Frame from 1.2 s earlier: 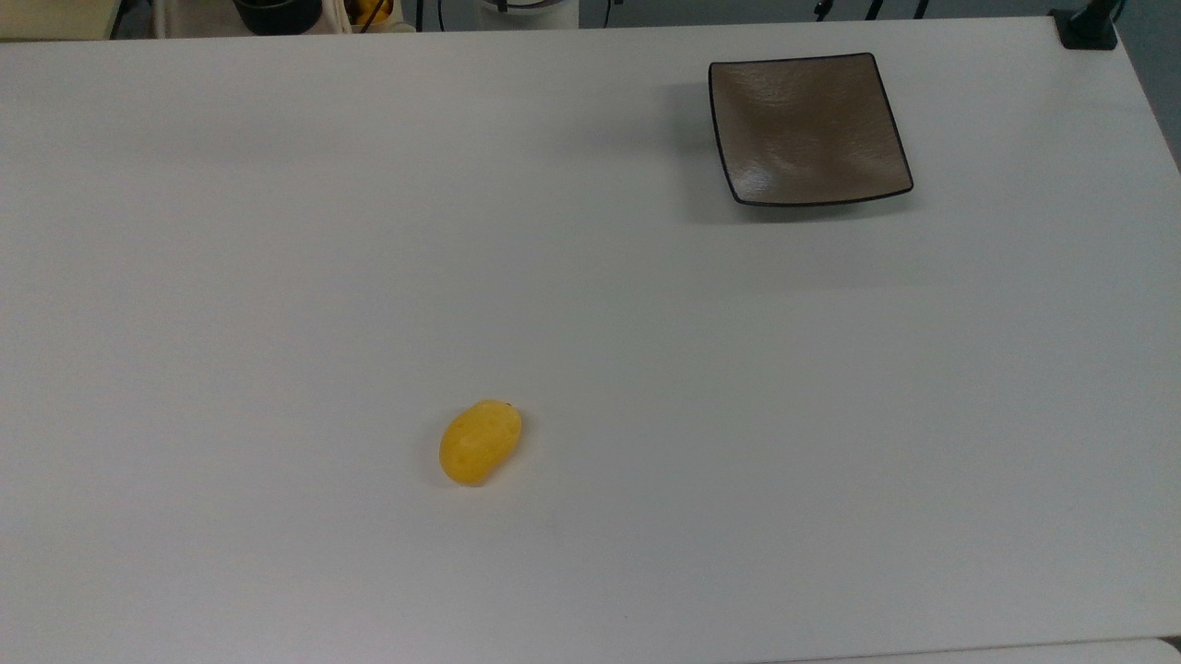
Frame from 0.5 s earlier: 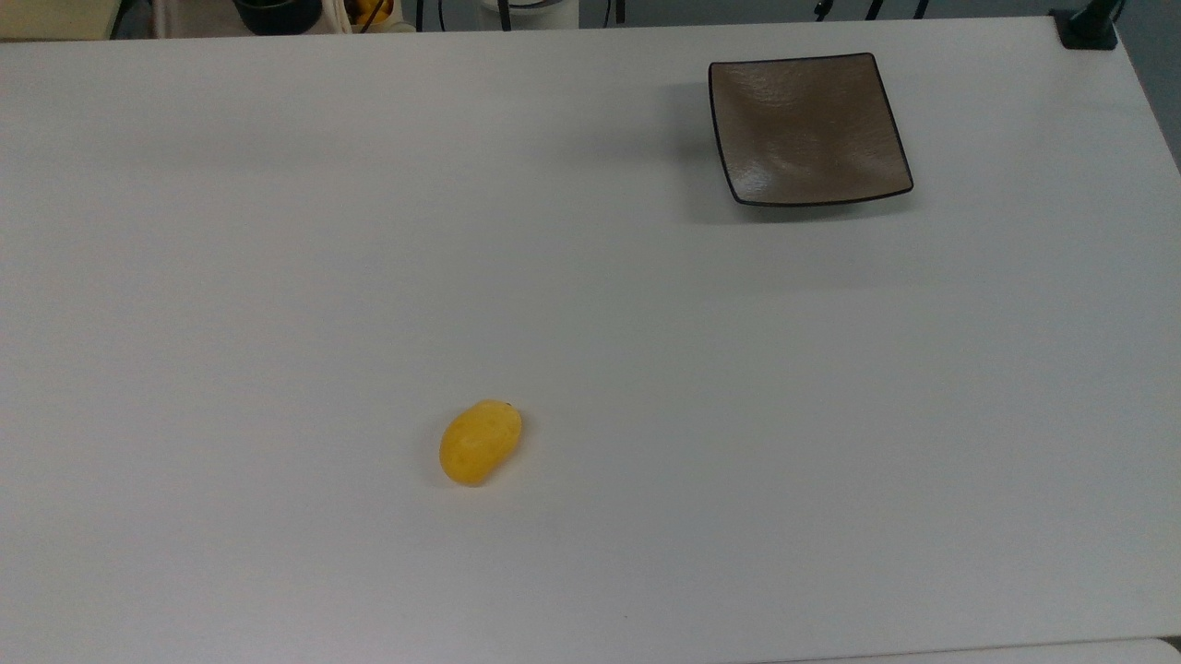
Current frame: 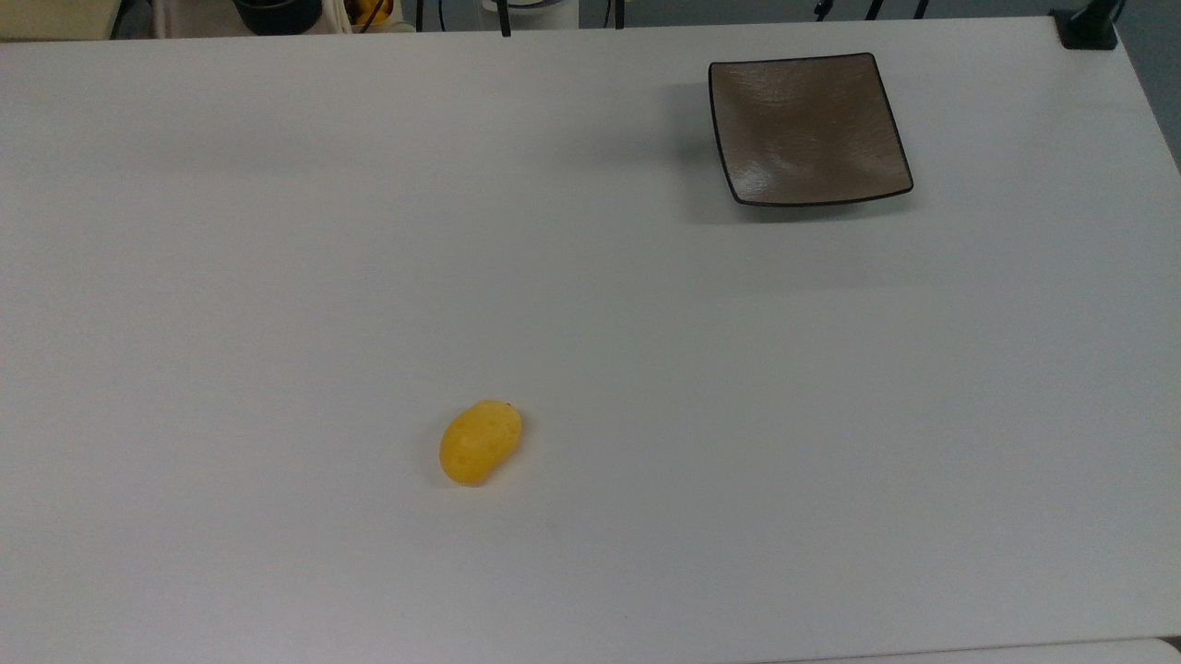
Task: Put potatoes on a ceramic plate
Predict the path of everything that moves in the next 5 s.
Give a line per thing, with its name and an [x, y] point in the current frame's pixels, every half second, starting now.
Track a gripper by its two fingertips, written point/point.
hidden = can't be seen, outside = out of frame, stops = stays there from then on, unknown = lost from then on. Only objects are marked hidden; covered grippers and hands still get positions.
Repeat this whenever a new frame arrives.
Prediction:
yellow potato: [482, 443] [482, 443] [482, 443] [482, 443] [482, 443] [482, 443] [482, 443] [482, 443] [480, 448] [471, 443] [472, 388]
gripper: [512, 40]/[613, 32] [493, 94]/[594, 106] [468, 169]/[563, 196] [434, 264]/[523, 299] [424, 360]/[507, 398] [429, 402]/[507, 442] [436, 413]/[511, 452] [446, 424]/[519, 463] [469, 438]/[516, 463] [465, 438]/[514, 463] [452, 385]/[505, 413]

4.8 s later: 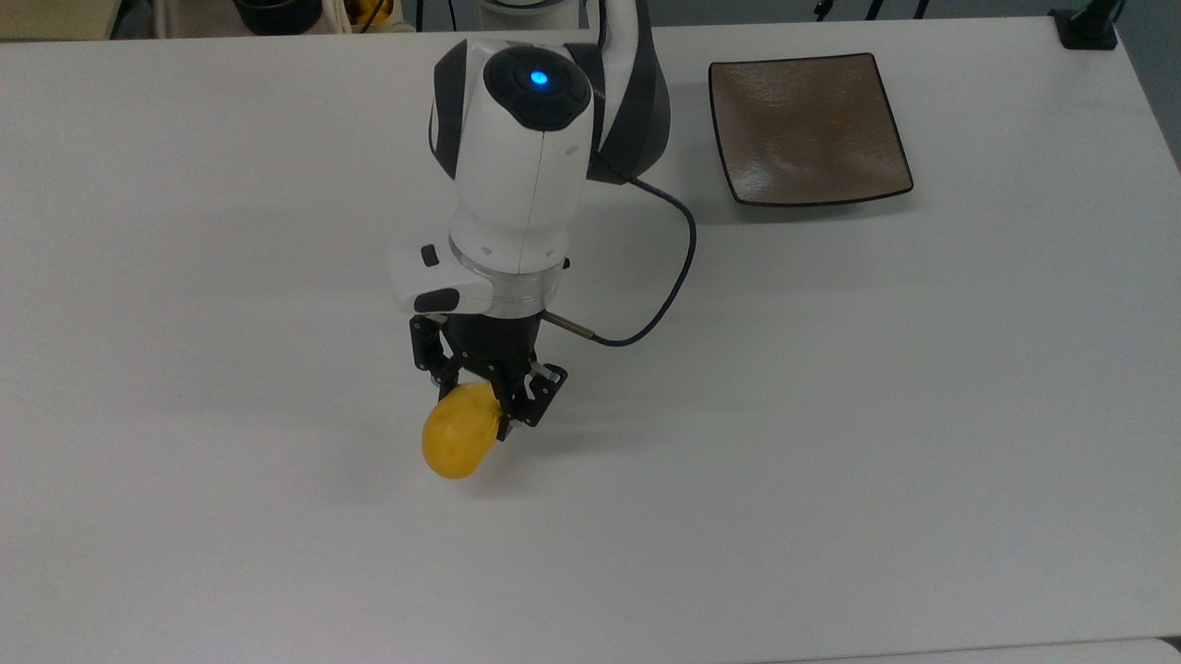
yellow potato: [461, 430] [488, 326] [532, 167] [604, 70] [693, 29] [767, 80] [807, 114] [799, 131] stops
gripper: [453, 416]/[504, 443] [474, 306]/[533, 329] [504, 145]/[570, 153] [575, 58]/[638, 57] [661, 30]/[716, 22] [742, 88]/[794, 82] [785, 121]/[834, 116] [772, 128]/[838, 123] [755, 94]/[836, 95] outside [483, 16]/[585, 11]

